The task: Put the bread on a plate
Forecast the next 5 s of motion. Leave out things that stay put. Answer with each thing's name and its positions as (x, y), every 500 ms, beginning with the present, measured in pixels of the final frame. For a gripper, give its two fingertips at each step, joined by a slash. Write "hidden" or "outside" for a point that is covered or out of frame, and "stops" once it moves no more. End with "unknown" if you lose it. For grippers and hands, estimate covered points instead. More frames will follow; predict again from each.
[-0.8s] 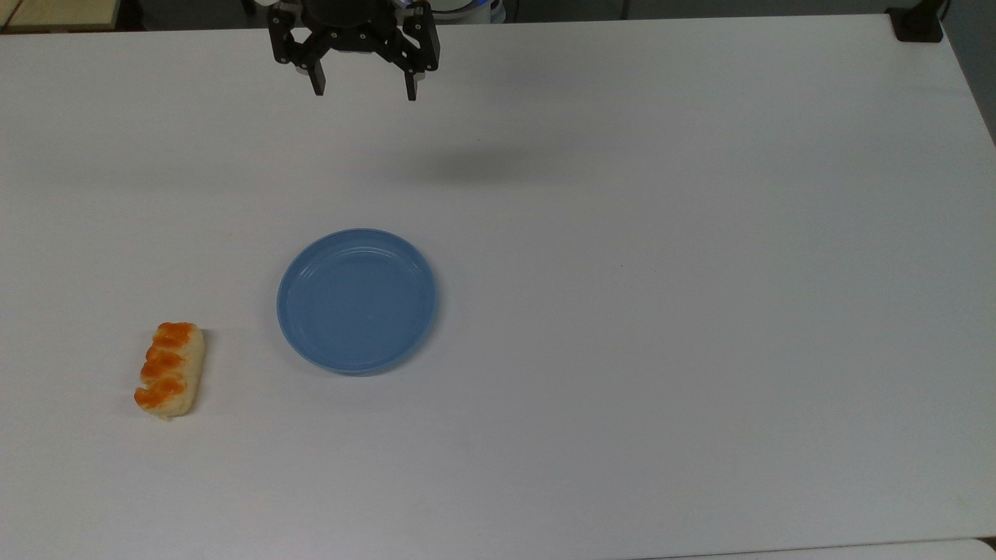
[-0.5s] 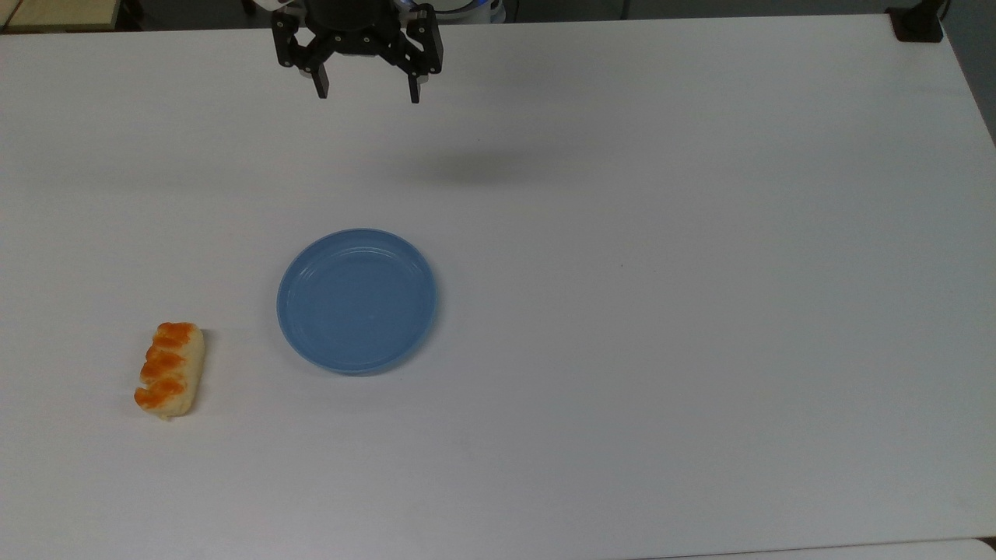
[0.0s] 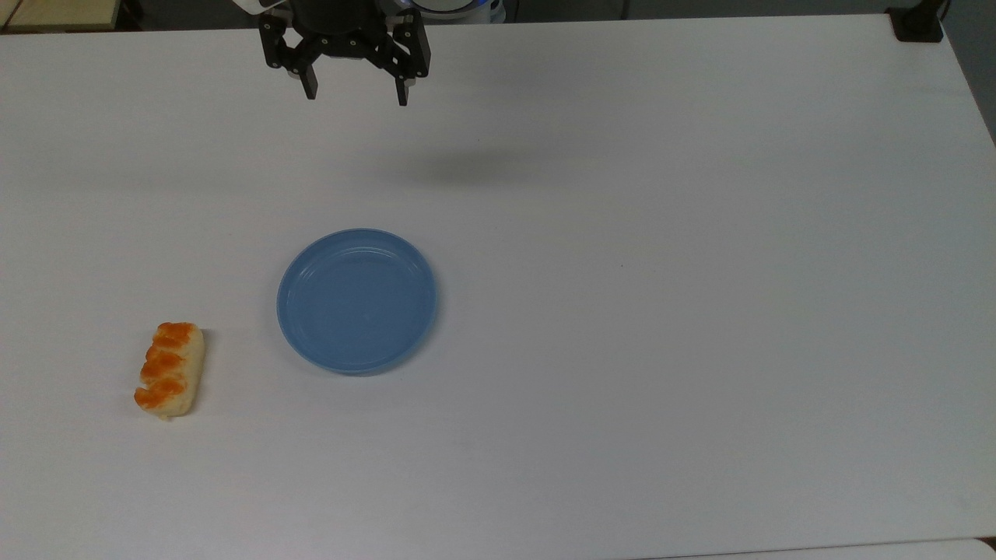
golden bread roll: (171, 370) (171, 370) (171, 370) (171, 370) (171, 370) (170, 371) (164, 373) (149, 381) (178, 351) (300, 313) (352, 298)
gripper: (315, 94)/(398, 100) (299, 92)/(382, 100) (256, 125)/(340, 135) (202, 231)/(280, 248) (156, 283)/(231, 305) (119, 304)/(196, 326) (120, 337)/(191, 359) (137, 357)/(173, 370) (161, 334)/(189, 343) (286, 292)/(315, 296) (334, 280)/(369, 284)

